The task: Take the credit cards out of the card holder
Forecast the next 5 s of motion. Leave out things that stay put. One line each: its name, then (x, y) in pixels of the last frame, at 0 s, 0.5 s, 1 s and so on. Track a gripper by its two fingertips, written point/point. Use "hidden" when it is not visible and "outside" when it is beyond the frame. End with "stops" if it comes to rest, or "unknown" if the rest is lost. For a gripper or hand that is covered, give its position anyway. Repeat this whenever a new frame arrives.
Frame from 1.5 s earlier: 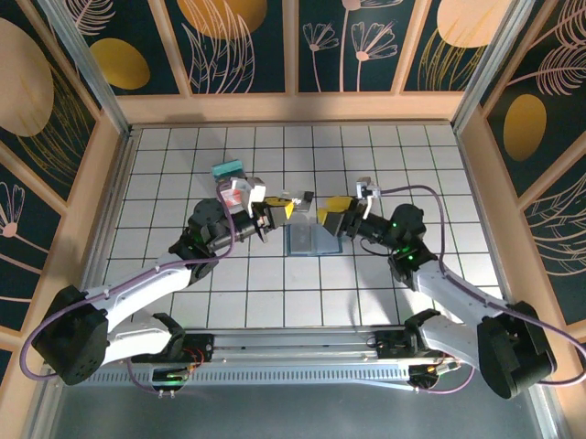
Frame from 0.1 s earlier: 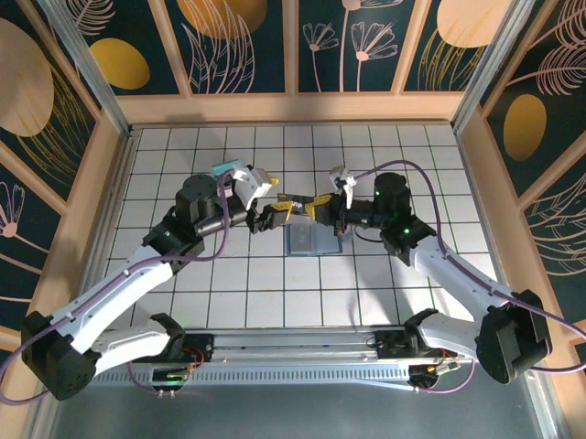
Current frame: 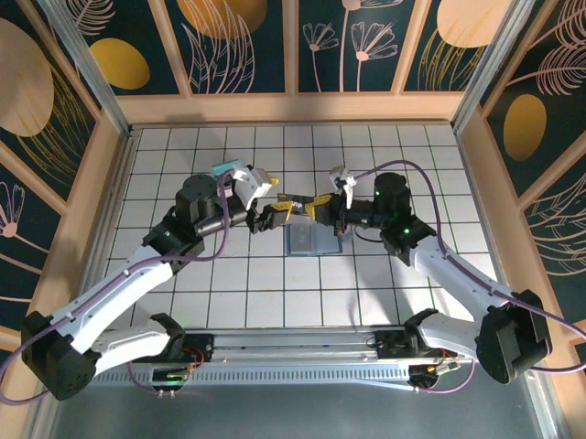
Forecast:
first black card: (296, 203) (296, 209) (296, 214) (296, 218) (296, 219) (275, 203) (249, 182) (241, 178) (236, 176) (231, 175) (231, 176)
robot's left gripper: (278, 182)/(291, 202) (293, 199)/(298, 216) (294, 206)/(297, 220) (295, 211)/(297, 218) (295, 217)/(296, 221) (291, 219)/(291, 219) (247, 188)/(247, 188) (229, 168)/(229, 168) (229, 176)/(229, 176) stops
robot's right gripper: (306, 207)/(307, 207) (308, 216)/(308, 216) (308, 219)/(308, 219) (308, 222)/(308, 222) (307, 224)/(307, 223) (307, 218)/(312, 210) (324, 198)/(341, 187) (339, 183)/(371, 178) (343, 181)/(374, 180) stops

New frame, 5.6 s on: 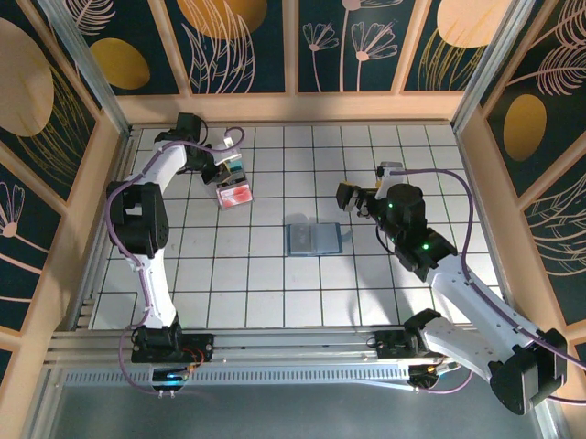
robot's left gripper: (226, 172)/(228, 175) (227, 168)/(228, 171) (212, 148)/(231, 166) (201, 162)/(232, 167) (180, 183)/(213, 177) (175, 184)/(207, 175) (171, 184)/(203, 173) (168, 183)/(200, 171) (182, 184)/(214, 177) (201, 191)/(235, 188) (218, 200)/(252, 201)
robot's right gripper: (343, 184)/(375, 184) (344, 183)/(376, 184) (328, 202)/(354, 203) (314, 226)/(331, 225) (294, 238)/(312, 235) (289, 242)/(309, 237) (291, 245)/(310, 240) (296, 244)/(307, 241) (301, 243)/(304, 243) (307, 243)/(314, 242) (317, 240)/(326, 239)

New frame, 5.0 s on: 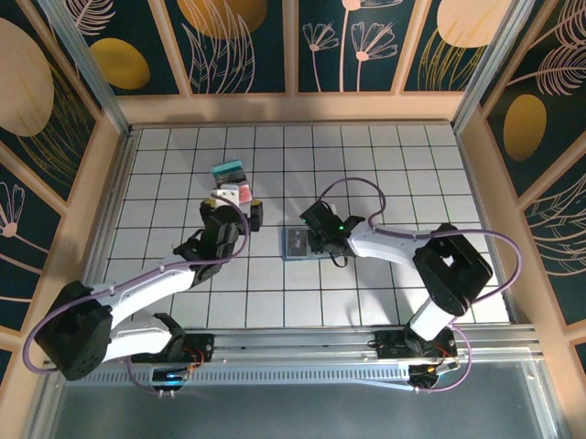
robot's left gripper: (218, 200)/(253, 202) (250, 216)/(282, 225) (271, 221)/(301, 234) (278, 220)/(309, 229) (252, 226)/(284, 228) (250, 234)/(281, 236) (249, 239)/(280, 241) stops
robot's right gripper: (318, 240)/(326, 239) (325, 241)/(334, 240) (334, 234)/(344, 235) (348, 219)/(361, 222) (327, 228)/(336, 231) (304, 238)/(312, 240) (301, 241)/(309, 243) stops

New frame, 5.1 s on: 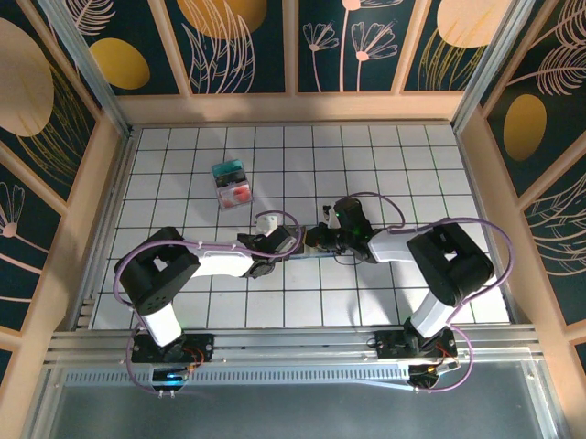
black VIP card: (297, 241) (300, 241) (303, 241) (303, 240) (304, 238) (308, 235) (312, 232) (322, 224) (317, 222) (310, 224) (306, 224)
robot's left gripper: (249, 239)/(280, 241) (249, 239)/(280, 241) (251, 236)/(282, 238) (257, 228)/(288, 231) (258, 231)/(289, 236) (259, 232)/(290, 236) (259, 232)/(290, 237) (262, 220)/(294, 227) (275, 191)/(300, 210) (292, 202)/(302, 224) (300, 216)/(302, 223)
robot's right gripper: (304, 240)/(304, 241) (309, 241)/(309, 241) (312, 241)/(312, 241) (311, 241)/(312, 241) (311, 239)/(311, 239) (306, 234)/(308, 236) (314, 232)/(314, 232) (327, 221)/(327, 221) (322, 219)/(322, 219) (316, 224)/(316, 224) (311, 223)/(311, 223)

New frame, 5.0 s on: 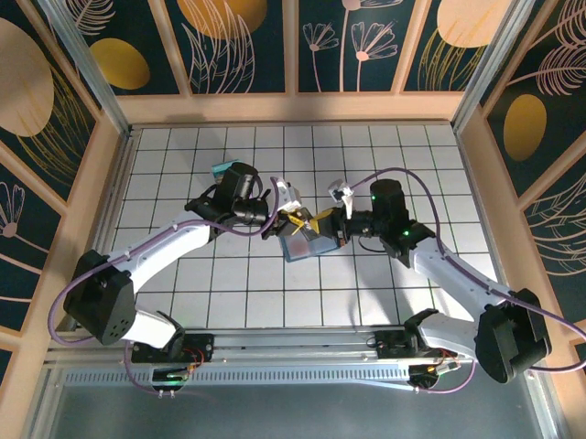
black VIP card: (306, 224) (300, 217) (289, 196) (290, 190) (290, 190) (288, 194) (289, 208) (288, 210) (284, 202) (279, 193) (247, 172)
robot's left gripper: (300, 216)/(302, 223) (299, 219)/(299, 219) (283, 200)/(283, 200) (284, 197)/(284, 197) (284, 195)/(285, 196) (269, 175)/(290, 195) (275, 185)/(292, 210) (284, 201)/(292, 218) (290, 212)/(290, 212) (279, 195)/(279, 195) (246, 173)/(246, 173)
robot's right gripper: (311, 223)/(311, 223) (313, 218)/(322, 210) (319, 211)/(332, 200) (306, 203)/(310, 196) (302, 197)/(302, 197) (302, 199)/(302, 199) (303, 214)/(303, 214) (303, 217)/(303, 217) (304, 218)/(305, 216) (310, 211)/(327, 192) (324, 189)/(352, 180)

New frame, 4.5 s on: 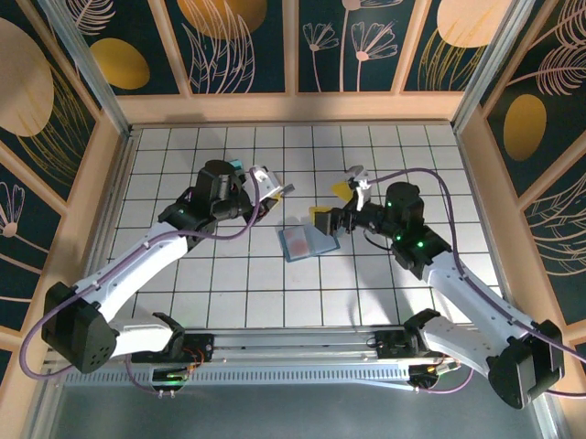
black VIP card: (278, 192) (245, 170) (235, 171) (232, 174) (231, 176) stops
robot's left gripper: (277, 194)/(277, 194) (244, 171)/(244, 171) (234, 172)/(234, 172) (229, 177)/(229, 177) (228, 171)/(228, 171) (230, 175)/(230, 175) (228, 176)/(230, 181) (227, 174)/(230, 178) (211, 140)/(234, 162) (207, 159)/(237, 169) (205, 190)/(238, 190)
robot's right gripper: (311, 209)/(330, 190) (325, 188)/(353, 180) (339, 180)/(371, 179) (340, 179)/(372, 180) (340, 179)/(372, 180) (340, 180)/(372, 181) (339, 180)/(371, 181) (338, 181)/(368, 181) (330, 192)/(359, 190) (328, 197)/(358, 196) (316, 214)/(342, 211)

